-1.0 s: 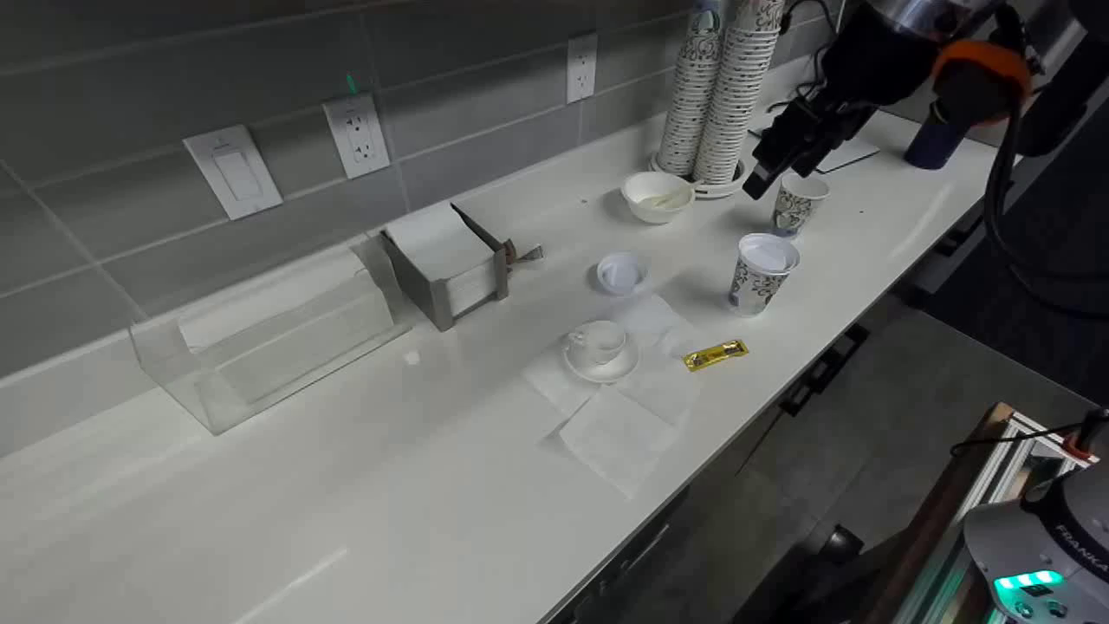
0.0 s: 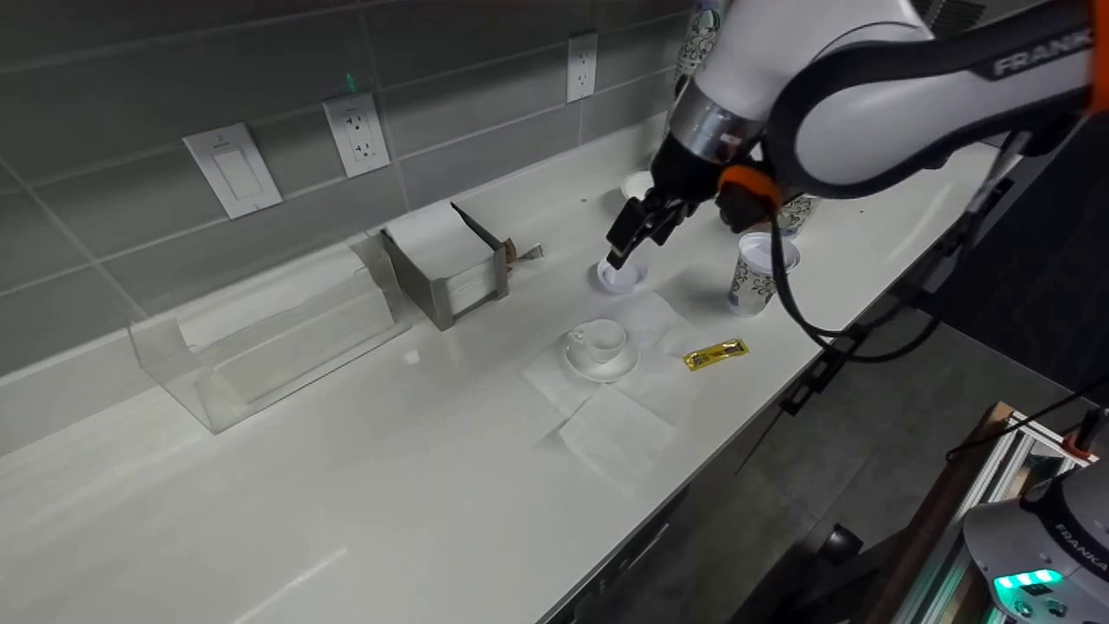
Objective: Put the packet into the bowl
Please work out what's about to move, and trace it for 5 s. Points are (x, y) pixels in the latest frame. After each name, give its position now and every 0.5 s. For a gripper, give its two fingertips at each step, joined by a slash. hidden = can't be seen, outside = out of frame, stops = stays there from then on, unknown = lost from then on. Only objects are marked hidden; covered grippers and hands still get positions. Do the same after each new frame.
small pale packet: (529, 255) (529, 255) (529, 255) (529, 255) (528, 255) (526, 255) (521, 240) (578, 168) (665, 140) (663, 156) (660, 160)
gripper: (656, 240)/(616, 262) (616, 262)/(579, 283) (589, 239)/(556, 259) (563, 234)/(535, 255) (548, 248)/(524, 264) (539, 249)/(530, 255) (537, 252)/(537, 252) (572, 159)/(571, 160) (675, 142)/(675, 142) (683, 166)/(682, 166) (688, 166)/(668, 164)

